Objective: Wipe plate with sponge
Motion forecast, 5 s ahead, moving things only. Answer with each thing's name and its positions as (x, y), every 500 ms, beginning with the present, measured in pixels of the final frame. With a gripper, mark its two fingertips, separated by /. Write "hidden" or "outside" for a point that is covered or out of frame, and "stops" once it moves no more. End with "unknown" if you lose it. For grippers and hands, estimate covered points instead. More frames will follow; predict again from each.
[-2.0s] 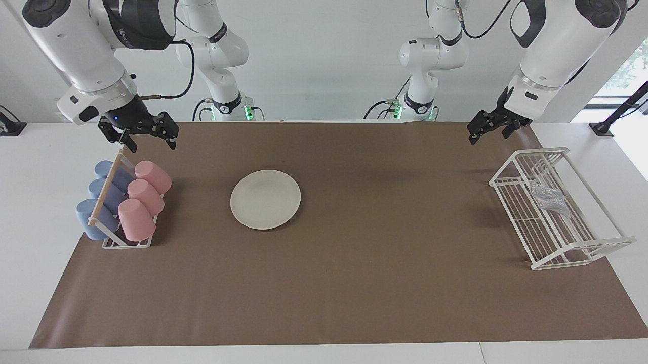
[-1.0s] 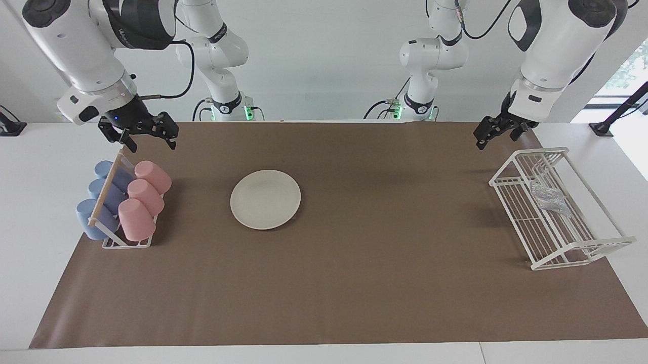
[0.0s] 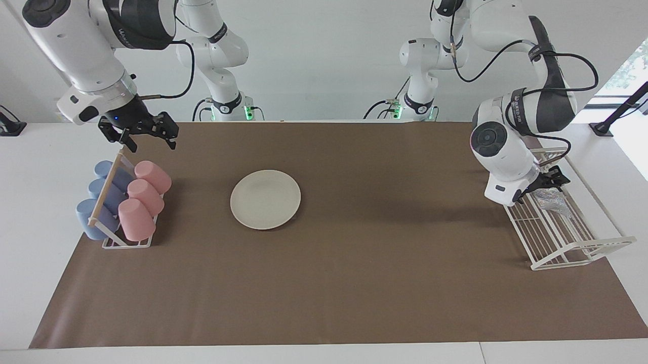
silver mesh sponge: (549, 198) (549, 198) (555, 202) (559, 205) (530, 192) (448, 172) (401, 161) (343, 140) (332, 137) stops
robot's left gripper: (523, 201)/(558, 189) (533, 205)/(563, 195) (546, 203)/(549, 202) (550, 200)/(552, 199) (496, 182)/(498, 182) (447, 170)/(448, 170) (392, 154)/(392, 155) (352, 136)/(352, 137) (342, 133)/(342, 134) stops
robot's right gripper: (137, 150)/(173, 147) (137, 150)/(173, 147) (136, 150)/(173, 147) (142, 147)/(175, 152) (151, 141)/(177, 155) (188, 135)/(202, 158) (250, 127)/(262, 150) (299, 128)/(313, 151) (312, 122)/(327, 145) (322, 124)/(335, 147) (317, 126)/(328, 149)

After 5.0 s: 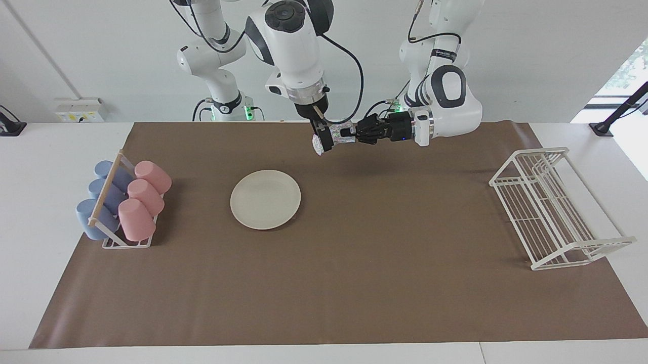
silver mesh sponge: (333, 136) (333, 136) (333, 136) (332, 133) (324, 137) (306, 170) (285, 191) (281, 190) (269, 193) (254, 199) (268, 201)
robot's left gripper: (342, 134)/(342, 135) (342, 134)/(342, 135) (342, 134)/(342, 135) (341, 131)/(341, 135) (347, 125)/(347, 140) (357, 142)/(363, 154) (372, 151)/(384, 156) (380, 153)/(398, 159) (395, 150)/(412, 158) (404, 151)/(421, 159) (404, 151)/(422, 159)
robot's right gripper: (317, 126)/(328, 149) (321, 126)/(332, 149) (327, 134)/(331, 143) (329, 136)/(330, 138) (316, 135)/(316, 138) (306, 184)/(306, 186) (280, 193)/(280, 195) (274, 192)/(274, 194) (269, 195)/(269, 196) (245, 202)/(246, 204) (262, 203)/(262, 205)

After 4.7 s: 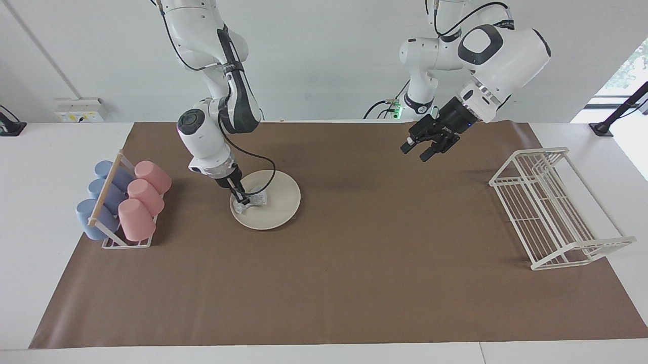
silver mesh sponge: (251, 200) (283, 202) (283, 202) (259, 208) (277, 204) (284, 200) (261, 205) (275, 199) (288, 191) (298, 180) (306, 159)
robot's left gripper: (404, 151)/(422, 159) (404, 151)/(422, 159) (404, 151)/(422, 159) (404, 151)/(422, 159) (404, 151)/(422, 159) (404, 151)/(421, 159) (404, 151)/(421, 159) (404, 151)/(422, 159) (404, 151)/(422, 159) (402, 150)/(420, 158) (392, 145)/(410, 153)
robot's right gripper: (248, 201)/(249, 203) (278, 203)/(278, 205) (275, 205)/(276, 207) (253, 212)/(254, 213) (272, 206)/(273, 207) (281, 202)/(281, 204) (259, 206)/(259, 208) (252, 208)/(252, 210) (284, 197)/(284, 198) (294, 179)/(295, 181) (303, 153)/(304, 155)

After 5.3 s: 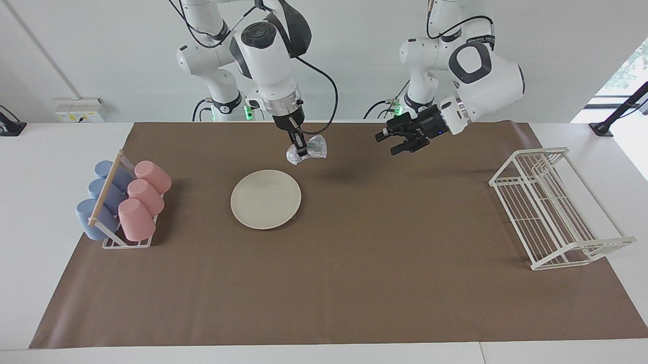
silver mesh sponge: (308, 149) (310, 150) (324, 151) (325, 153) (325, 153) (324, 155) (324, 156) (345, 167) (382, 175) (407, 168) (439, 164)
robot's left gripper: (378, 139)/(392, 152) (344, 126)/(352, 144) (323, 128)/(331, 145) (321, 128)/(328, 144) (328, 141)/(330, 145) (329, 144)/(329, 144) (329, 144)/(330, 144) (356, 157)/(357, 158) (381, 163)/(383, 163) (405, 156)/(406, 156) (446, 150)/(447, 149)
robot's right gripper: (303, 153)/(304, 155) (305, 154)/(306, 156) (319, 153)/(319, 156) (320, 155)/(321, 157) (320, 155)/(321, 157) (320, 155)/(321, 158) (316, 144)/(323, 163) (298, 144)/(316, 159) (230, 155)/(258, 161) (195, 158)/(226, 158) (180, 158)/(212, 154)

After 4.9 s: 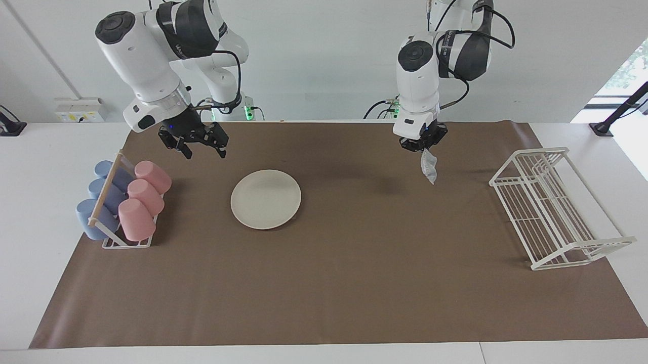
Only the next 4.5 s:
silver mesh sponge: (428, 166) (472, 158) (509, 175) (546, 195) (554, 203) (555, 209) stops
robot's left gripper: (437, 152)/(438, 151) (466, 147)/(467, 146) (499, 157)/(500, 156) (536, 184)/(537, 183) (547, 195)/(548, 194) (544, 199)/(547, 196) (535, 205)/(555, 189) (519, 204)/(548, 184) (506, 193)/(536, 174) (488, 160)/(519, 146)
robot's right gripper: (186, 157)/(217, 155) (167, 155)/(201, 152) (157, 155)/(192, 152) (154, 154)/(190, 151) (149, 152)/(186, 150) (137, 146)/(174, 145) (130, 144)/(168, 143) stops

